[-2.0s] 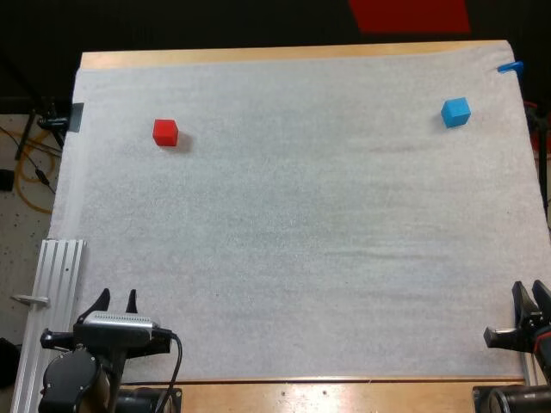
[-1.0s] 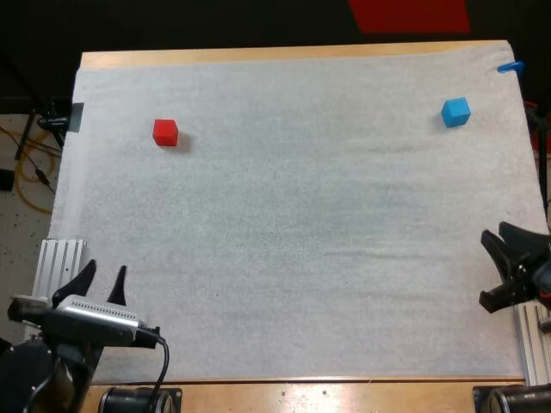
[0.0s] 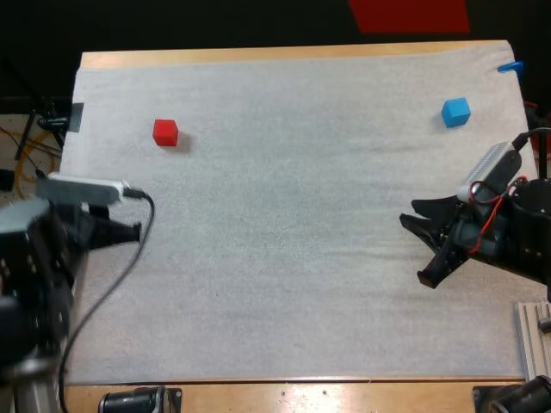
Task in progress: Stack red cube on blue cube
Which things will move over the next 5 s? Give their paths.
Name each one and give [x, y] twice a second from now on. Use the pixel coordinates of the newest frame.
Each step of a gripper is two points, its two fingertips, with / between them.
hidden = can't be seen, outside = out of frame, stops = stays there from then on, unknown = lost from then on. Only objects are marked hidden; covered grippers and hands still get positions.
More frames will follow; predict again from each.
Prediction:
red cube: [165, 132] [165, 132] [165, 132] [165, 132] [165, 132] [188, 132] [214, 132] [206, 132] [206, 132] [206, 132] [206, 137]
robot's left gripper: [74, 193]/[101, 191] [101, 137]/[101, 137] [120, 103]/[120, 103] [138, 116]/[138, 116] [143, 119]/[143, 119] [179, 121]/[179, 121] [232, 122]/[232, 122] [238, 101]/[238, 101] [222, 81]/[222, 81] [212, 85]/[212, 85] [208, 107]/[208, 107]

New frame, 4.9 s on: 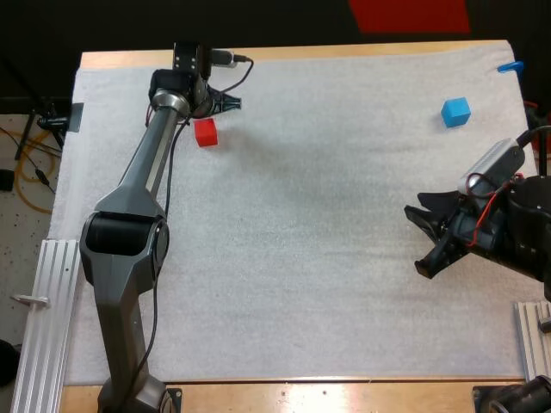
red cube: [206, 132] [206, 155] [206, 162] [204, 174] [202, 181] stops
robot's left gripper: [208, 98]/[208, 98] [211, 121]/[211, 121] [216, 144]/[216, 144] [205, 160]/[205, 160] [195, 159]/[195, 159] [161, 151]/[161, 151] [120, 232]/[120, 232] [99, 282]/[99, 282] [107, 283]/[107, 283] stops
robot's right gripper: [418, 209]/[409, 200] [418, 209]/[409, 200] [418, 209]/[409, 200] [417, 205]/[408, 196] [416, 204]/[408, 195] [420, 208]/[403, 190] [420, 208]/[403, 190] [356, 183]/[330, 165] [277, 165]/[245, 156] [240, 150]/[210, 143] [211, 164]/[183, 160]

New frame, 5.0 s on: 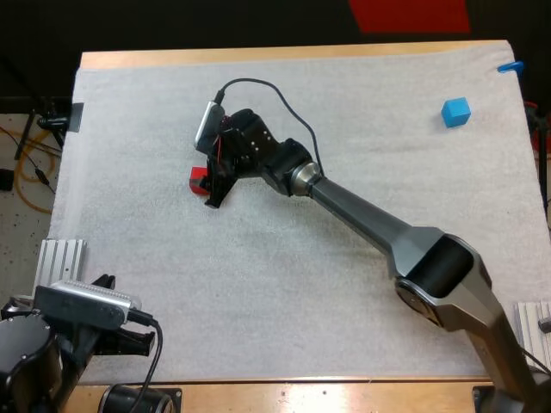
red cube: [202, 181] [202, 181] [201, 181] [199, 171] [230, 138] [270, 99] [339, 85] [445, 71] [474, 70] [469, 90] [467, 94]
robot's left gripper: [109, 283]/[109, 283] [109, 283]/[109, 283] [109, 283]/[109, 283] [109, 283]/[109, 283] [109, 282]/[109, 282] [117, 268]/[117, 268] [130, 267]/[130, 267] [136, 266]/[136, 266] [149, 257]/[149, 257] stops
robot's right gripper: [211, 164]/[183, 160] [209, 172]/[182, 167] [210, 179]/[186, 174] [209, 172]/[189, 168] [214, 135]/[194, 126] [281, 96]/[259, 82] [354, 88]/[335, 71] [458, 75]/[446, 51] [483, 72]/[474, 48] [482, 88]/[476, 65] [475, 95]/[470, 73]

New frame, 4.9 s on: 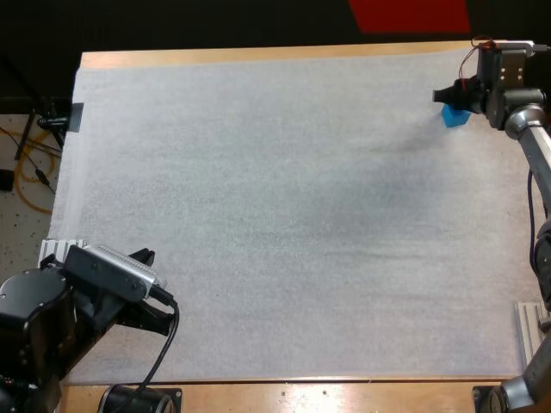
robot's left gripper: [149, 256]/[149, 256] [149, 256]/[149, 256] [150, 255]/[150, 255] [151, 255]/[151, 255] [134, 235]/[134, 235] [119, 181]/[136, 183] [66, 184]/[117, 183] [19, 304]/[76, 298] [48, 359]/[99, 355] [71, 333]/[119, 332] [108, 300]/[150, 302]
robot's right gripper: [477, 94]/[471, 71] [471, 98]/[466, 75] [470, 101]/[464, 78] [471, 107]/[462, 72] [492, 70]/[483, 29] [529, 88]/[522, 41] outside outside outside outside [539, 305]/[536, 276]

